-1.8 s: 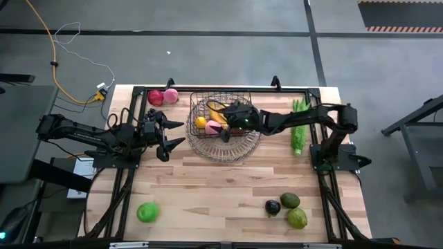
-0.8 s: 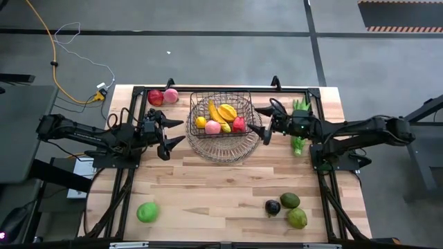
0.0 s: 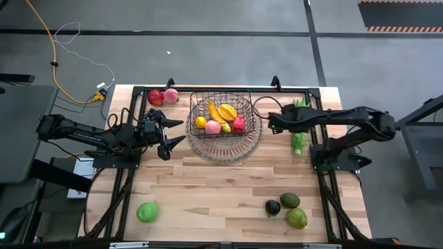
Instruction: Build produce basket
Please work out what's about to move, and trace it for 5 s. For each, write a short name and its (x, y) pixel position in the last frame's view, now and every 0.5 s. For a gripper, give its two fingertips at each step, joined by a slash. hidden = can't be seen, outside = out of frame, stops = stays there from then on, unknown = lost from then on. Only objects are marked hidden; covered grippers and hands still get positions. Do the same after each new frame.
green leafy vegetable: (299, 127) (299, 127) (299, 127) (295, 120) (291, 113) (282, 105) (257, 92) (252, 97) (249, 100) (235, 100) (217, 100)
robot's right gripper: (282, 124)/(299, 121) (290, 128)/(305, 125) (294, 130)/(308, 126) (298, 130)/(307, 128) (297, 126)/(303, 124) (278, 108)/(284, 107) (255, 100)/(260, 96) (252, 110)/(253, 104) (251, 115)/(252, 109) (226, 104)/(228, 98) (218, 105)/(218, 100)

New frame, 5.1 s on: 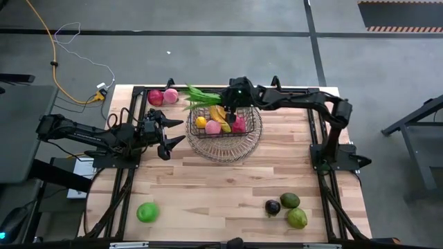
robot's right gripper: (218, 105)/(219, 99) (216, 101)/(218, 95) (215, 100)/(217, 95) (215, 100)/(217, 94) (215, 102)/(217, 93) (216, 105)/(220, 92) (226, 110)/(228, 97) (243, 123)/(244, 110) (248, 132)/(247, 118) stops

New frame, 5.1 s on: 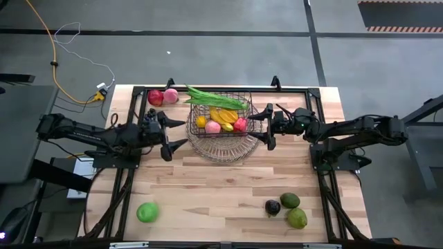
green apple: (147, 212) (147, 212) (147, 212) (147, 212) (148, 213) (149, 215) (152, 213) (158, 207) (193, 174) (207, 146) (209, 140)
robot's left gripper: (186, 123)/(189, 139) (197, 145)/(196, 162) (169, 182)/(168, 200) (147, 198)/(148, 215) (144, 204)/(145, 222) (145, 203)/(144, 222) (151, 200)/(150, 218) (161, 195)/(159, 210) (191, 164)/(191, 179) (207, 136)/(206, 151) (207, 135)/(207, 149)

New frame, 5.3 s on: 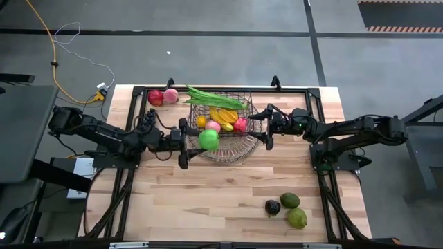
green apple: (209, 140) (206, 117) (204, 111) (204, 112) stops
robot's left gripper: (206, 133)/(207, 148) (199, 112)/(208, 121) (197, 110)/(207, 118) (198, 110)/(209, 121) (199, 113)/(209, 128) (191, 126)/(193, 145) stops
robot's right gripper: (247, 132)/(247, 118) (247, 132)/(247, 118) (247, 132)/(247, 118) (247, 132)/(247, 118) (247, 133)/(247, 119) (247, 133)/(247, 119) (247, 133)/(247, 119) (245, 136)/(245, 124) (271, 173)/(275, 162) (287, 195)/(295, 185) (286, 206)/(294, 194)

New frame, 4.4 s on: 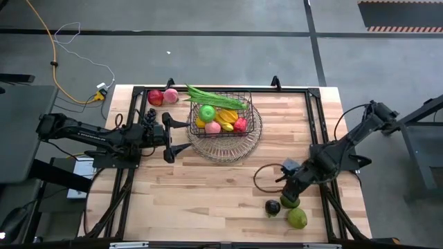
dark green avocado: (290, 201) hidden hidden hidden hidden (265, 168) (253, 152) (241, 136) (238, 122) (240, 112) (242, 111)
robot's right gripper: (286, 193)/(294, 182) (287, 205)/(294, 193) (286, 207)/(293, 195) (287, 205)/(293, 192) (288, 195)/(291, 184) (258, 173)/(261, 161) (239, 146)/(240, 133) (236, 138)/(237, 125) (232, 113)/(237, 104) (233, 114)/(239, 104) (235, 113)/(242, 104)

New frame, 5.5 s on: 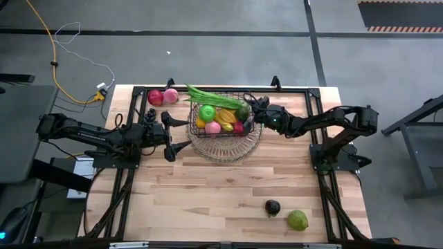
robot's left gripper: (189, 123)/(192, 141) (191, 126)/(192, 144) (190, 124)/(192, 143) (191, 127)/(192, 145) (191, 128)/(191, 146) (191, 128)/(191, 146) (191, 129)/(191, 146) (191, 135)/(190, 152) stops
robot's right gripper: (234, 113)/(244, 101) (237, 134)/(237, 117) (239, 144)/(236, 126) (239, 144)/(236, 126) (236, 145)/(234, 128) (270, 180)/(279, 167) (291, 208)/(307, 201) (289, 218)/(305, 211) (287, 218)/(304, 214) (295, 225)/(313, 220) (292, 226)/(310, 221)

